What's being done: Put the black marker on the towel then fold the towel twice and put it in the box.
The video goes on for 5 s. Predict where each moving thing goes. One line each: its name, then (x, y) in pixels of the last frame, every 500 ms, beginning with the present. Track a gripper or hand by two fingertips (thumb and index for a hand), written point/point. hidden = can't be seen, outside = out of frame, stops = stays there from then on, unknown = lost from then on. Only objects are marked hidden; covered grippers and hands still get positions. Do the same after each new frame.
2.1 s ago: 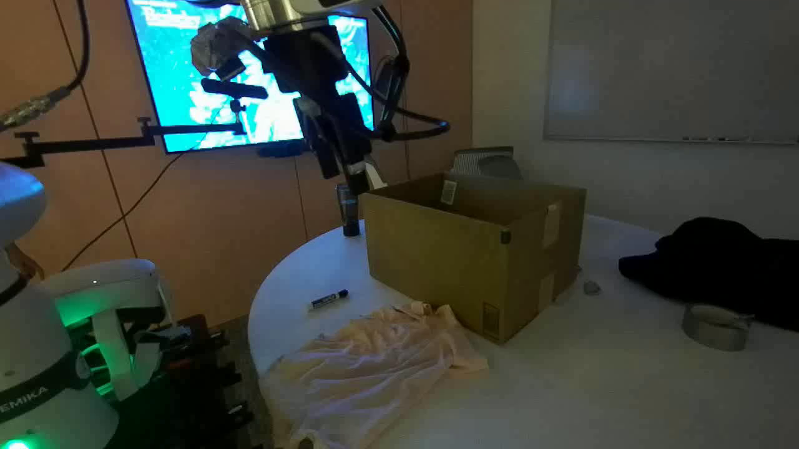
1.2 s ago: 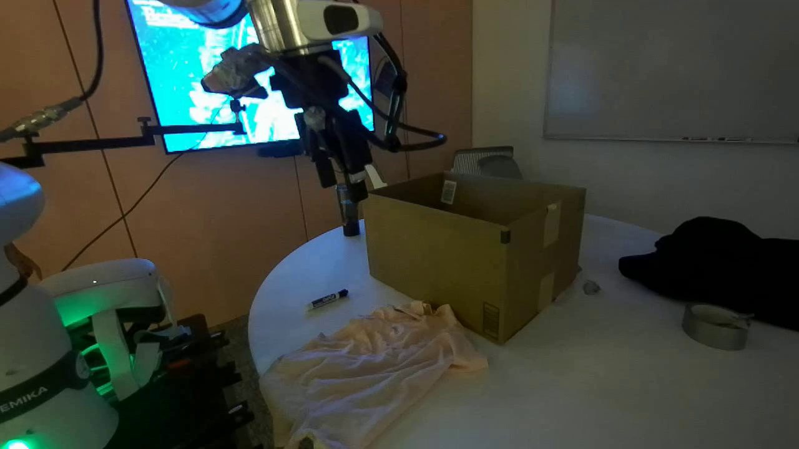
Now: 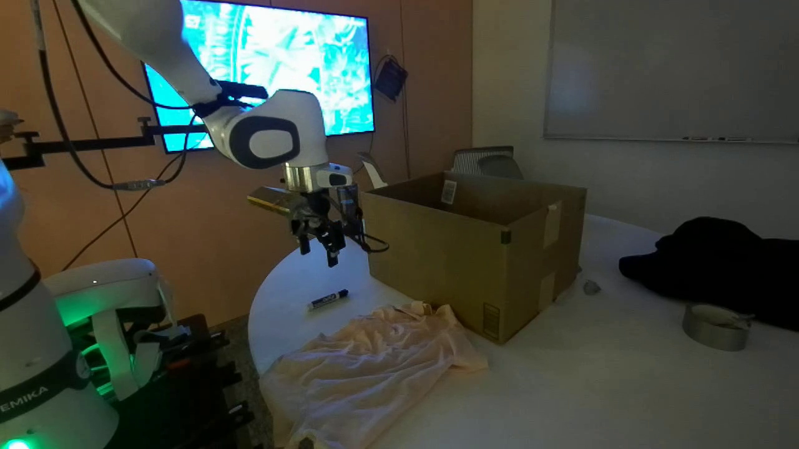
black marker: (328, 299) (328, 299) (328, 299) (328, 299) (328, 299) (328, 299) (328, 299) (328, 298) (329, 294) (334, 293) (357, 309)
human hand on the right: (12, 117)/(21, 123) outside outside outside (50, 157)/(60, 163) outside outside outside outside outside outside
gripper: (334, 265)/(308, 254) (316, 272)/(296, 258) (306, 280)/(288, 266) (309, 289)/(290, 277) (333, 295)/(312, 285) (336, 302)/(316, 291) (336, 305)/(316, 295) (334, 304)/(322, 298) (328, 303)/(323, 300) (338, 294)/(332, 292) (364, 311)/(358, 309)

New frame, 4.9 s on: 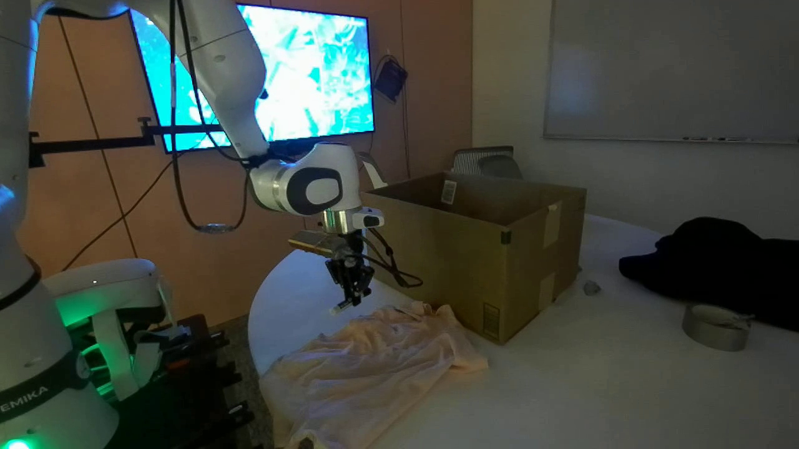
black marker: (350, 301) (376, 333) (386, 351) stops
gripper: (356, 303)/(350, 301) (383, 337)/(377, 334) (392, 359)/(387, 356) (401, 364)/(388, 355) (400, 353)/(376, 337) (363, 348)/(336, 332) (332, 360)/(306, 343) (317, 372)/(292, 352) (305, 379)/(283, 357) (302, 389)/(282, 365) (306, 398)/(292, 378)

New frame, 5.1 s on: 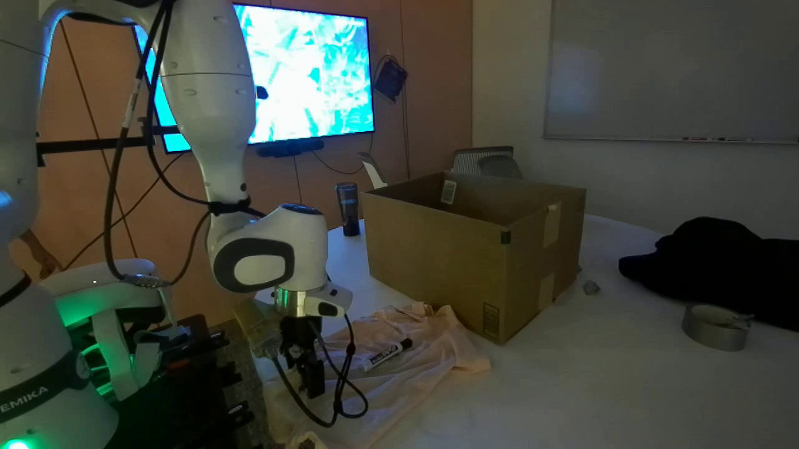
peach towel: (366, 373) (369, 374) (383, 368) (399, 361) (411, 357) stops
gripper: (306, 399)/(295, 383) (317, 386)/(317, 385) (348, 343)/(348, 343) (389, 324)/(389, 324) (421, 333)/(421, 333) (438, 331)/(424, 327) (447, 310)/(418, 304) (438, 311)/(411, 302) (442, 324)/(416, 314) (448, 333)/(421, 321) (447, 334)/(433, 328)

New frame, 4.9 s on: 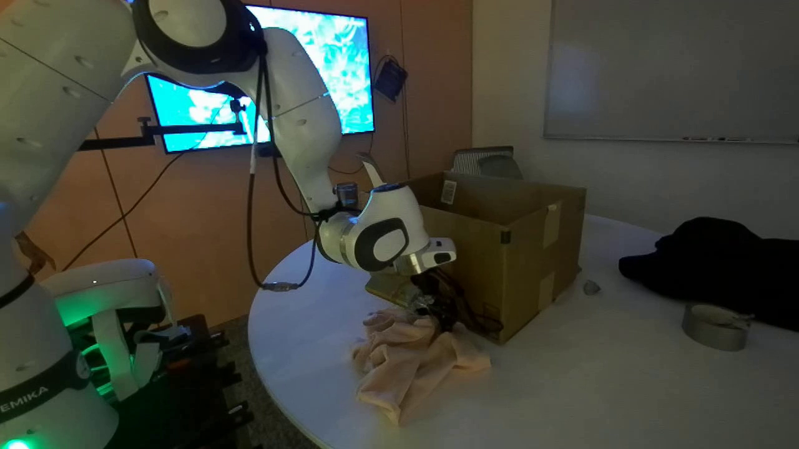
peach towel: (413, 357) (412, 359) (406, 364) (394, 370) (376, 376) (358, 383) (347, 387) stops
gripper: (448, 334)/(429, 326) (442, 331)/(440, 330) (432, 322)/(430, 322) (407, 327)/(404, 327) (360, 350)/(358, 349) (361, 341)/(346, 336) (358, 326)/(330, 317) (344, 328)/(317, 317) (335, 329)/(312, 315) (330, 335)/(308, 318) (303, 350)/(282, 332)

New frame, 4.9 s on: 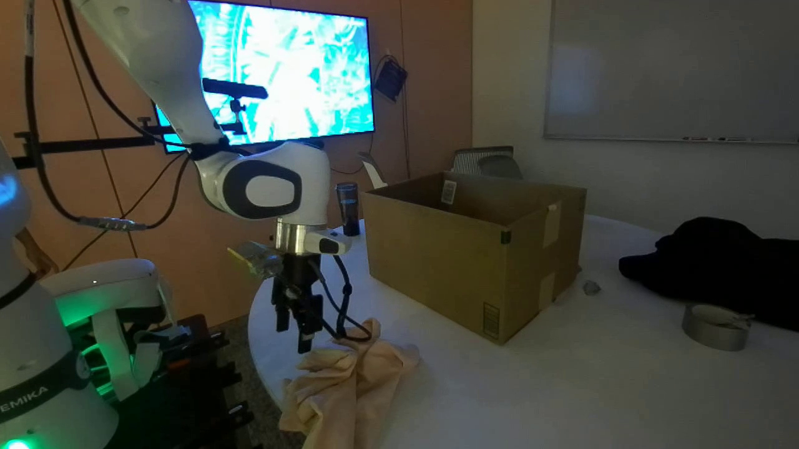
peach towel: (347, 387) (347, 387) (347, 387) (349, 389) (353, 389) (354, 388) (354, 361) (353, 331) (373, 275) (411, 221) (445, 192)
human hand on the left: (40, 276)/(57, 272) (40, 276)/(57, 272) (37, 276)/(56, 272) (37, 276)/(56, 272) (39, 276)/(57, 272) (40, 276)/(57, 272) (47, 273)/(64, 270) (54, 271)/(71, 267) (57, 270)/(78, 265) (64, 268)/(87, 262) (57, 266)/(80, 262)
human hand on the right: outside outside outside outside outside outside outside outside outside (29, 36)/(51, 46) (71, 51)/(92, 58)
gripper: (305, 351)/(284, 332) (309, 349)/(284, 331) (318, 373)/(292, 354) (347, 385)/(321, 365) (369, 379)/(342, 362) (372, 381)/(352, 370) (359, 378)/(353, 374) (358, 324)/(358, 324) (379, 263)/(379, 263) (417, 204)/(417, 204) (448, 181)/(448, 181)

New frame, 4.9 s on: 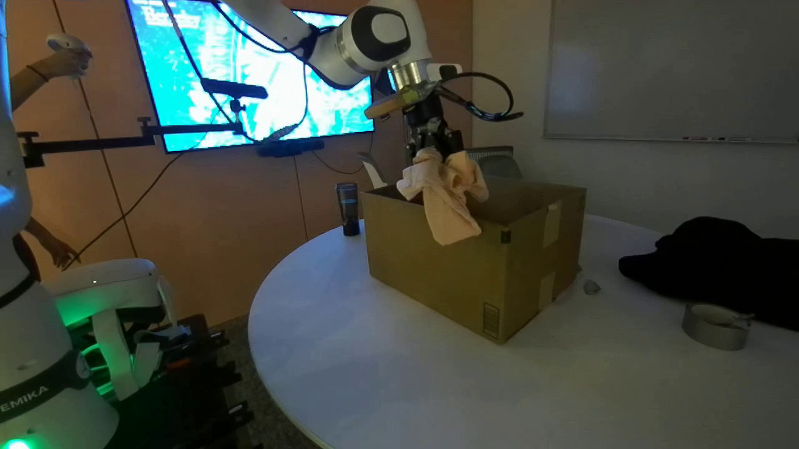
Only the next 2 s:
human hand on the right: (70, 49)/(91, 55) (78, 69)/(98, 76) outside outside outside
gripper: (445, 181)/(445, 181) (456, 180)/(456, 180) (459, 203)/(459, 203) (465, 220)/(453, 220) (480, 195)/(451, 198)

